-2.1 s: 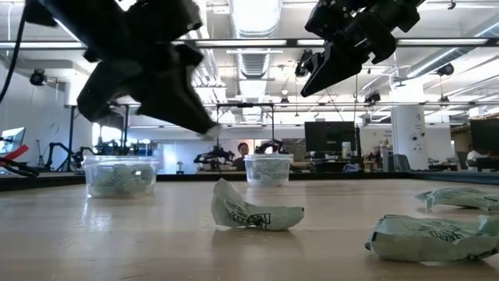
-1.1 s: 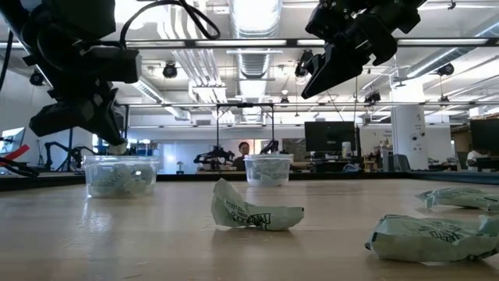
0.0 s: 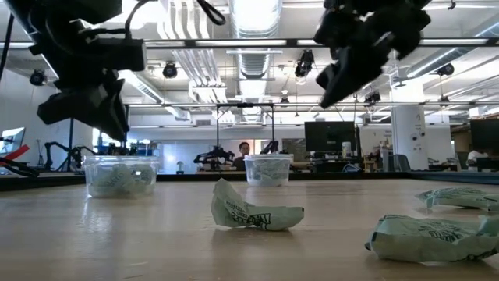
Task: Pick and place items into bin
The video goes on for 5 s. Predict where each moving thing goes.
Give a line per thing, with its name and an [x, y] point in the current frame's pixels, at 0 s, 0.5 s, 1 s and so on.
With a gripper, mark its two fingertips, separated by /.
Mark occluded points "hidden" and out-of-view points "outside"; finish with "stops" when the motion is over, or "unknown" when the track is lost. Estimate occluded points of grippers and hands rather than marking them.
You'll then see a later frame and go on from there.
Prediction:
pale green packet: [455, 198] [455, 198] [455, 198] [455, 198] [455, 198] [446, 198] [395, 165] [339, 133] [305, 139] [271, 144] [267, 152]
robot's right gripper: [326, 103]/[323, 105] [431, 136]/[421, 139] [458, 143]/[445, 148] [448, 145]/[420, 153] [461, 205]/[417, 206] [452, 208]/[421, 207] [427, 201]/[425, 201] [310, 117]/[309, 116] [266, 112]/[266, 112] [257, 143]/[257, 142] [255, 143]/[255, 143]

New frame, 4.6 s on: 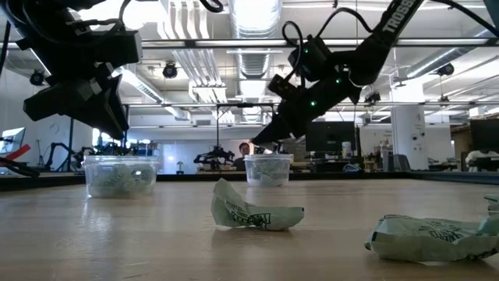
pale green packet: [264, 145] [268, 154] [269, 157] stops
bent pale green packet: [254, 211] [254, 211] [254, 211] [254, 211] [254, 211] [260, 211] [270, 212] [270, 212] [270, 212] [282, 212] [285, 212]
robot's left gripper: [126, 129]/[123, 136] [126, 130]/[122, 137] [125, 130]/[122, 138] [128, 125]/[124, 133] [169, 70]/[150, 71] [216, 121]/[194, 133] [246, 193]/[221, 209] [256, 185]/[233, 198] [253, 184]/[228, 196] [266, 205]/[240, 219] [266, 204]/[247, 215]
robot's right gripper: [255, 143]/[255, 143] [255, 143]/[255, 143] [258, 138]/[259, 137] [272, 93]/[271, 94] [286, 87]/[283, 89] [292, 95]/[288, 97] [294, 97]/[290, 98] stops

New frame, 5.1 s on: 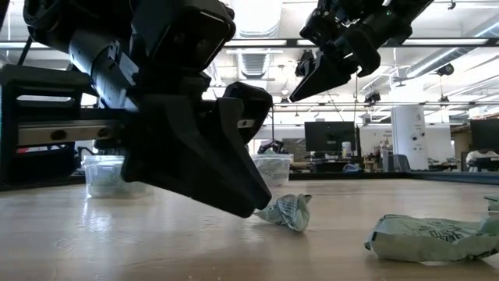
bent pale green packet: [285, 212] [285, 212] [285, 212] [285, 212] [287, 210] [285, 177] [236, 159] [191, 155] [157, 156] [122, 158] [124, 162]
robot's left gripper: [264, 206]/[254, 211] [267, 178]/[267, 178] [258, 171]/[255, 172] [300, 173]/[275, 191] [288, 206]/[271, 219] [277, 206]/[277, 206] [244, 146]/[244, 146] [175, 140]/[175, 140] [132, 142]/[132, 142] [122, 152]/[122, 152] [123, 152]/[121, 154]

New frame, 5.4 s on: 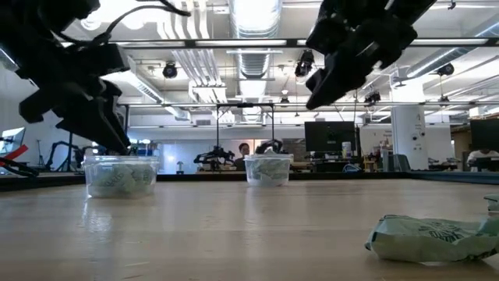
pale green packet: [497, 204] [497, 204] [497, 204] [497, 204] [497, 204] [497, 204] [492, 202] hidden hidden [270, 94] [268, 112]
robot's right gripper: [309, 105]/[307, 107] [423, 119]/[414, 126] [494, 127]/[479, 132] outside/[483, 123] outside/[470, 178] outside/[470, 215] outside/[481, 218] [483, 215]/[483, 215] [379, 159]/[379, 159] [270, 95]/[270, 95] [262, 103]/[262, 103]

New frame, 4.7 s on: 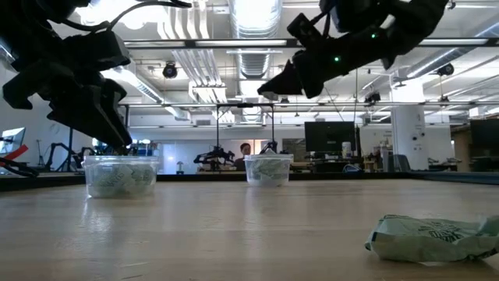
pale green packet: [270, 94] [267, 124] [260, 137] [264, 148] [264, 154] stops
robot's left gripper: [129, 141]/[122, 143] [137, 130]/[131, 132] [142, 118]/[135, 119] [142, 118]/[135, 120] [141, 119]/[134, 121] [156, 98]/[149, 95] [157, 101]/[149, 99] [152, 106]/[142, 103] [152, 105]/[142, 102] [151, 108]/[141, 106] [150, 110]/[140, 108]
robot's right gripper: [259, 92]/[259, 92] [259, 122]/[259, 122] [250, 138]/[250, 138] [255, 146]/[256, 146] [255, 129]/[259, 127] [306, 92]/[298, 97] [436, 96]/[400, 109] [405, 106]/[367, 115] [393, 179]/[339, 183] [456, 180]/[359, 191] [480, 219]/[358, 224]

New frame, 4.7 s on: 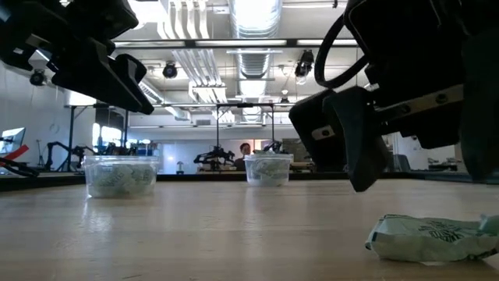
pale green packet: [435, 239] [436, 236] [434, 233] [413, 210] [349, 134] [264, 119] [259, 136] [262, 142] [266, 148] [268, 153] [268, 157]
robot's right gripper: [462, 172]/[361, 184] outside/[364, 245] [474, 253]/[385, 250] [445, 237]/[420, 237] [348, 138]/[340, 138] [261, 123]/[260, 122] [258, 137]/[257, 137] [261, 137]/[261, 136] [258, 134]/[258, 133] [260, 136]/[261, 133] [264, 152]/[266, 148]

